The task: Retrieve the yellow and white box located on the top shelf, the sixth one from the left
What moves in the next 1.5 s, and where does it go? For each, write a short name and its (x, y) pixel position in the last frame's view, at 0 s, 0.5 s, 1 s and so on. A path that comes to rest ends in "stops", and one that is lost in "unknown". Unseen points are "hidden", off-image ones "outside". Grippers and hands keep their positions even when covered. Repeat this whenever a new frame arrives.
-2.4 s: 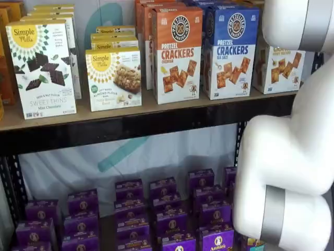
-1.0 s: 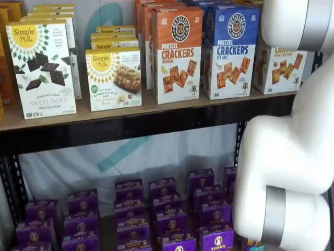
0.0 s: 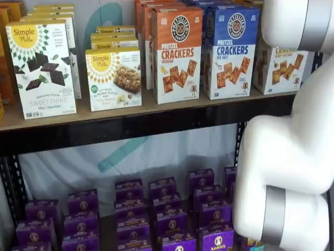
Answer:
yellow and white pretzel crackers box: (284, 49) (284, 49) (290, 47) (299, 50)

